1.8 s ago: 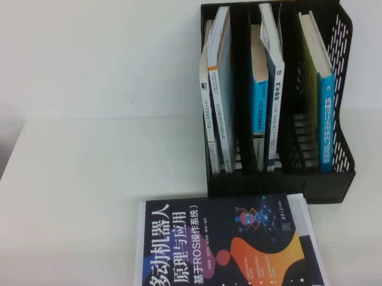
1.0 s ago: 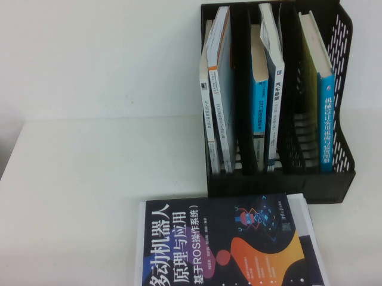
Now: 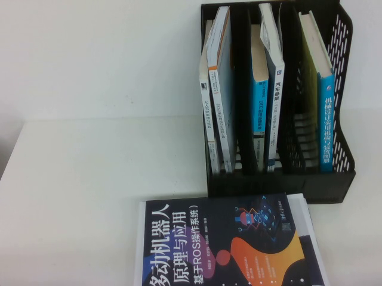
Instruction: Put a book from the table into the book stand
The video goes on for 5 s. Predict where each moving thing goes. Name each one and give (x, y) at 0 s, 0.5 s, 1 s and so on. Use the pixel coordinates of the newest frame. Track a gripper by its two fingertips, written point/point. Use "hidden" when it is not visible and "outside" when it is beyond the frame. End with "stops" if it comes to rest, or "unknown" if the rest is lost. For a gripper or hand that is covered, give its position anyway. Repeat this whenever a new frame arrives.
dark ROS robotics book: (221, 246) (221, 246) (221, 246) (221, 246) (221, 246) (221, 246) (221, 246) (221, 246) (203, 244) (194, 241) (193, 240)
robot's left gripper: outside outside outside outside (2, 184)/(2, 184) (93, 222)/(93, 222) (101, 249)/(101, 249) (107, 250)/(110, 249) (115, 242)/(131, 232) (79, 236)/(91, 224) (96, 250)/(106, 231)
robot's right gripper: outside outside outside outside outside outside (330, 249)/(331, 249) (314, 264)/(314, 264) (288, 261)/(288, 261) (278, 251)/(278, 251) (282, 249)/(282, 249)

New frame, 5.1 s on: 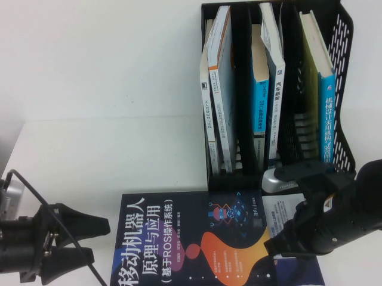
dark ROS robotics book: (193, 240) (193, 240) (193, 240) (193, 240) (193, 240) (193, 240) (186, 240) (177, 240) (164, 239) (157, 236) (155, 231)
robot's left gripper: (96, 253)/(109, 228) (89, 256)/(106, 229) (104, 256)/(114, 228) (109, 256)/(118, 227) (127, 246)/(138, 220) (129, 259)/(141, 233) (129, 259)/(140, 234) (130, 256)/(141, 231) (129, 260)/(140, 235) (118, 253)/(129, 229) (121, 243)/(124, 238)
robot's right gripper: (282, 249)/(282, 249) (282, 250)/(282, 250) (281, 250)/(281, 249) (281, 251)/(281, 251) (284, 247)/(285, 247) (271, 243)/(271, 243) (284, 250)/(284, 250) (258, 247)/(259, 247) (239, 248)/(239, 248) (237, 249)/(238, 249) (241, 247)/(242, 247)

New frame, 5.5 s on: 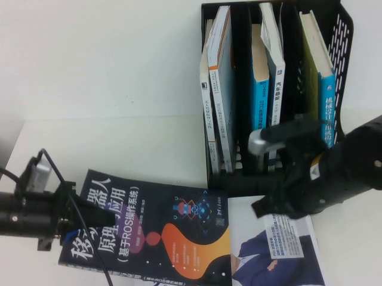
dark ROS robotics book: (153, 227) (134, 214) (142, 218) (182, 187) (213, 154) (222, 136) (231, 118) (246, 104) (275, 91) (285, 93) (294, 90)
olive book with blue spine: (318, 89) (318, 89) (336, 89) (341, 89) (339, 89) (332, 89) (325, 89) (326, 89) (346, 89) (347, 89) (343, 89)
robot's left gripper: (114, 226)/(116, 221) (101, 203)/(104, 199) (109, 206)/(112, 203) (132, 180)/(136, 177) (214, 126)/(221, 123) (225, 86)/(232, 83) (221, 75)/(229, 72) (220, 75)/(228, 72) (254, 68)/(263, 65) (273, 77)/(282, 74) (281, 76)/(289, 73)
robot's right gripper: (276, 207)/(276, 206) (295, 143)/(295, 143) (327, 105)/(328, 105) (358, 75)/(358, 75) outside outside (306, 111)/(306, 111) (335, 104)/(336, 104) (364, 87)/(365, 87) (366, 82)/(367, 83) outside

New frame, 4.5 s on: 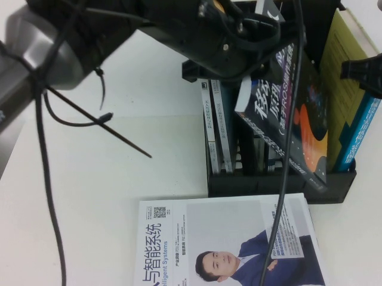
dark ROS robotics book: (285, 93) (294, 90) (307, 87) (305, 86) (300, 88) (316, 95) (320, 97) (317, 98) (312, 98) stops
olive book with blue spine: (347, 89) (343, 89) (349, 89) (349, 89) (348, 89) (347, 89) (342, 90) (336, 90) (329, 91) stops
robot's left gripper: (273, 77)/(282, 74) (281, 76)/(289, 73) (298, 68)/(306, 64) (306, 66)/(314, 64) (299, 73)/(307, 72) (310, 52)/(339, 48) (307, 17)/(318, 17) outside (281, 107)/(281, 107) (298, 161)/(298, 162) (309, 132)/(309, 132)
robot's right gripper: (366, 82)/(367, 83) outside outside outside outside outside outside outside outside outside outside

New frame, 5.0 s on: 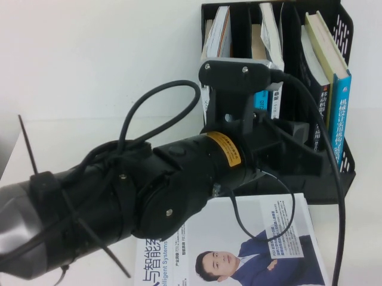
robot's left gripper: (309, 132)/(309, 132) (262, 99)/(262, 99) (220, 60)/(220, 60) (58, 150)/(58, 150) outside outside outside outside stops

